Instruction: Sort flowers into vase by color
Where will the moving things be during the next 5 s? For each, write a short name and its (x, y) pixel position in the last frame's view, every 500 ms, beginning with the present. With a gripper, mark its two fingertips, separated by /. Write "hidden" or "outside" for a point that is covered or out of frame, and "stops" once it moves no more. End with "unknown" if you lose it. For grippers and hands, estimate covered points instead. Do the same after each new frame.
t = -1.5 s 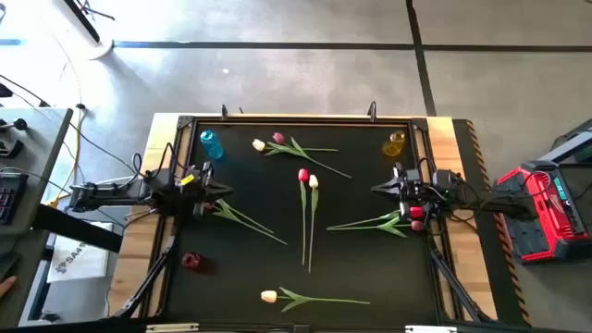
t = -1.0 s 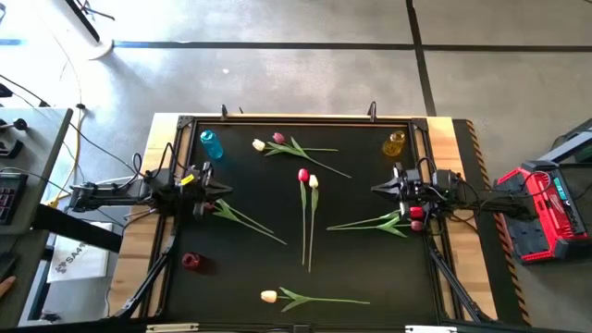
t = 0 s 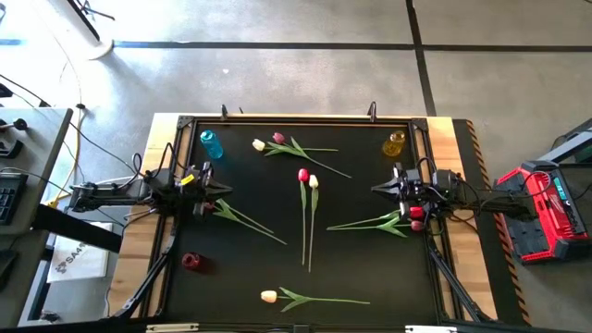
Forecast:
red tulip: (380, 218) (380, 218) (380, 218) (380, 218) (380, 218) (380, 218) (380, 218) (380, 218) (380, 218) (371, 215) (346, 207)
left gripper: (233, 189)/(233, 191) (233, 187)/(233, 189) (232, 185)/(232, 187) (232, 183)/(232, 185) (232, 179)/(232, 182) (236, 182)/(236, 185) (240, 180)/(240, 185) (244, 176)/(244, 185) (246, 173)/(247, 180) (256, 178)/(257, 187) (273, 182)/(272, 193)
right gripper: (371, 188)/(371, 191) (371, 188)/(371, 191) (371, 188)/(371, 191) (373, 179)/(373, 182) (377, 158)/(377, 161) (353, 166)/(353, 168) (355, 192)/(354, 203) (374, 216)/(372, 228) (378, 217)/(376, 227) (371, 214)/(370, 219) (347, 208)/(345, 211)

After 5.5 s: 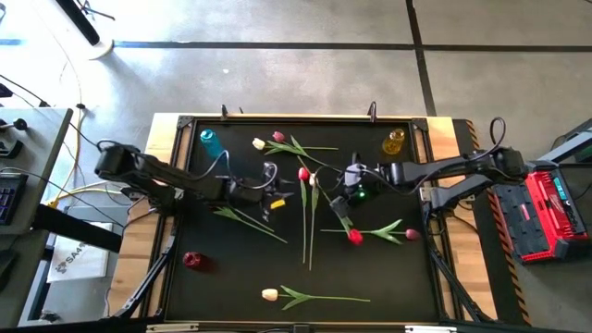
red tulip: (331, 203) (327, 202) (328, 203) (328, 200) (331, 183) (331, 174) (328, 175) (329, 181) (332, 189) (334, 189) (339, 186)
left gripper: (293, 181)/(294, 193) (311, 180)/(312, 192) (315, 184)/(315, 187) (317, 188)/(317, 191) (316, 180)/(316, 183) (316, 176)/(316, 179) (319, 180)/(318, 183) (319, 186)/(318, 190) (319, 194)/(318, 197) stops
right gripper: (332, 204)/(330, 207) (329, 204)/(327, 207) (331, 203)/(327, 209) (325, 180)/(322, 189) (341, 162)/(337, 175) (349, 164)/(344, 177) (343, 176)/(337, 186) (338, 184)/(332, 193) (333, 191)/(327, 199) (328, 193)/(324, 198) (327, 190)/(325, 193)

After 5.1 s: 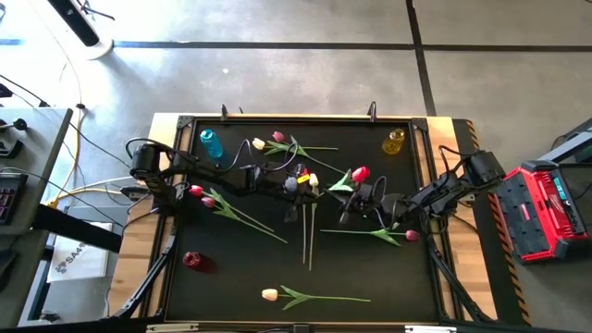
red tulip: (340, 186) (370, 160) (400, 133) (421, 120) (409, 121) (373, 138) (409, 105) (413, 91) (404, 98) (400, 103) (402, 105)
left gripper: (320, 189)/(317, 202) (317, 189)/(313, 202) (313, 189)/(309, 202) (312, 190)/(307, 203) (312, 189)/(307, 202) (312, 189)/(307, 202) (312, 188)/(307, 201) (312, 188)/(307, 201) (312, 189)/(307, 202) (310, 184)/(306, 197) (308, 183)/(305, 196)
right gripper: (327, 190)/(326, 192) (357, 166)/(356, 169) (388, 143)/(387, 145) (407, 130)/(406, 133) (397, 130)/(396, 132) (367, 141)/(366, 143) (404, 119)/(403, 122) (407, 107)/(406, 110) (404, 113)/(402, 115) (401, 120)/(398, 122) (391, 130)/(381, 138)

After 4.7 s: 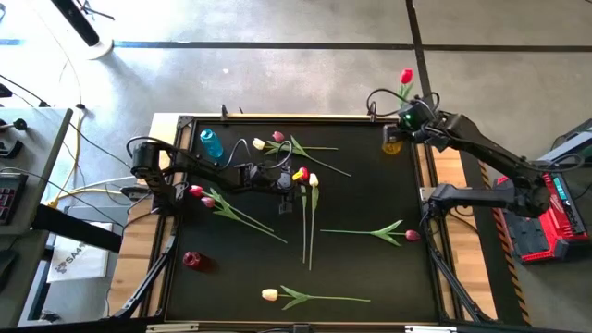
red tulip: (303, 212) (303, 212) (303, 212) (303, 212) (303, 212) (303, 212) (310, 205) (317, 189) (324, 171) (315, 173) (301, 192)
pink tulip: (376, 232) (376, 232) (376, 232) (376, 232) (376, 232) (376, 232) (383, 222) stops
white tulip: (313, 217) (313, 217) (313, 217) (313, 217) (313, 217) (313, 217) (336, 205) (341, 200) stops
left gripper: (310, 183)/(306, 196) (308, 182)/(304, 195) (286, 176)/(283, 188) (268, 173)/(266, 184) (266, 173)/(263, 184) (266, 173)/(264, 184) (266, 173)/(264, 184) (268, 175)/(265, 187) (271, 178)/(267, 190) (286, 186)/(283, 199) (301, 196)/(297, 211)
right gripper: (403, 122)/(393, 127) (383, 136)/(373, 146) (334, 162)/(327, 171) (310, 191)/(301, 196) (308, 199)/(298, 202) (306, 201)/(301, 203) (307, 197)/(305, 199) (315, 184)/(313, 187) (324, 170)/(322, 172) (314, 165)/(312, 168) (297, 181)/(296, 184)

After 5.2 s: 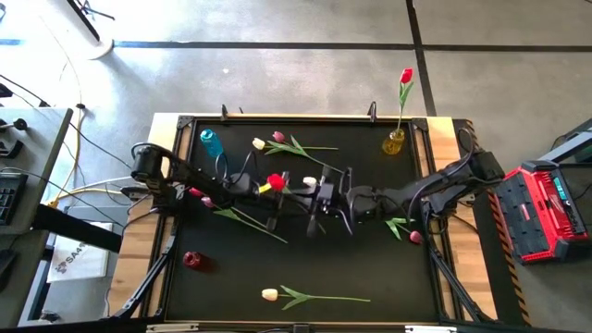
red tulip: (297, 201) (300, 203) (299, 206) (298, 208) (300, 207) (303, 205) (305, 208) (307, 214) (308, 220) stops
left gripper: (304, 200)/(301, 215) (306, 202)/(302, 216) (306, 204)/(303, 215) (305, 207)/(303, 214) (304, 205)/(303, 211) (303, 203)/(302, 207) (303, 205)/(302, 209) (305, 212)/(303, 214) (306, 218)/(304, 221) stops
right gripper: (292, 191)/(291, 194) (295, 194)/(294, 197) (293, 196)/(292, 200) (292, 198)/(291, 202) (295, 196)/(293, 202) (299, 193)/(297, 202) (304, 194)/(302, 205) (306, 199)/(305, 210) (303, 205)/(303, 214) (307, 193)/(305, 203) (303, 198)/(302, 211)

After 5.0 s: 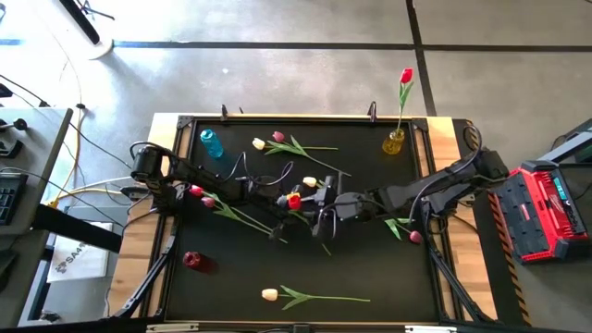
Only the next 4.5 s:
red tulip: (309, 221) (313, 216) (332, 196) (356, 171) (393, 135) (422, 114) (428, 107) (411, 110) (404, 116) (403, 119)
left gripper: (307, 219)/(305, 222) (311, 213)/(304, 223) (312, 211)/(303, 222) (313, 208)/(304, 219) (312, 199)/(304, 211) (313, 195)/(307, 206) stops
right gripper: (303, 198)/(302, 211) (306, 203)/(305, 207) (328, 183)/(327, 185) (357, 161)/(356, 164) (396, 125)/(395, 128) (421, 115)/(420, 118) (426, 111)/(425, 113) (410, 112)/(409, 114) (403, 118)/(402, 121) (405, 119)/(398, 124)

